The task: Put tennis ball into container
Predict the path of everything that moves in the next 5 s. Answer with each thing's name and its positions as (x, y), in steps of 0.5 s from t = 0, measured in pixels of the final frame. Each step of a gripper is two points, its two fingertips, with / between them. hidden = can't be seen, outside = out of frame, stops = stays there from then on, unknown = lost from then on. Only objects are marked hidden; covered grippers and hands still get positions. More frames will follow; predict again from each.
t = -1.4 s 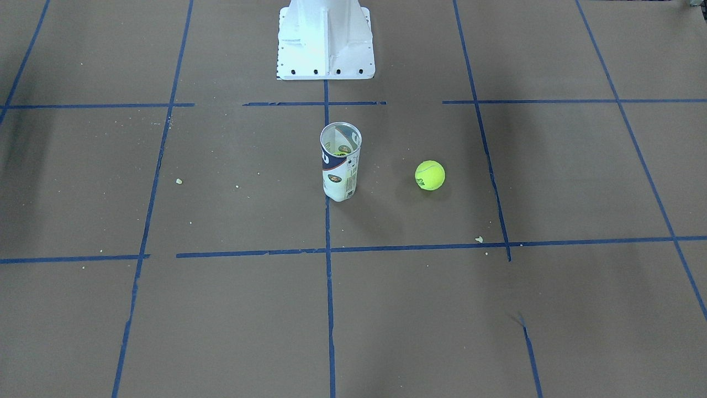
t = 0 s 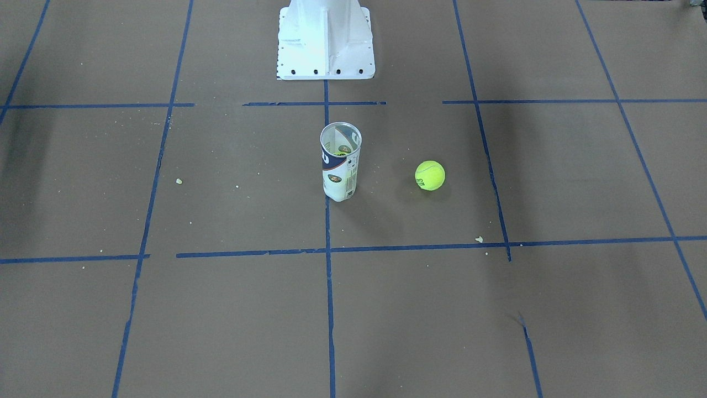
yellow tennis ball: (430, 176) (430, 177) (431, 177) (431, 178) (431, 178) (431, 178) (431, 178) (429, 177) (426, 174) (401, 150) (367, 115)
robot's left gripper: outside (696, 156)/(660, 151) (571, 157)/(541, 153) (482, 160)/(452, 161) (458, 163)/(424, 173) (452, 168)/(418, 178) (447, 171)/(414, 180) (445, 175)/(413, 184) (439, 183)/(416, 188) (416, 142)/(392, 148) (373, 117)/(352, 127)

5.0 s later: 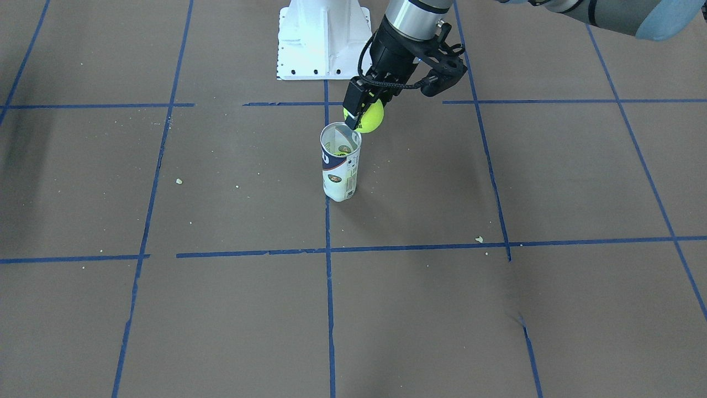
yellow tennis ball: (367, 115) (360, 120) (353, 126) (347, 133) (343, 141) (340, 147) stops
robot's left gripper: (373, 117)/(352, 127) (362, 123)/(342, 134) (357, 129)/(336, 140) (361, 125)/(332, 141) (368, 123)/(336, 139) (475, 142)/(437, 150) (647, 152)/(605, 153) outside outside outside outside

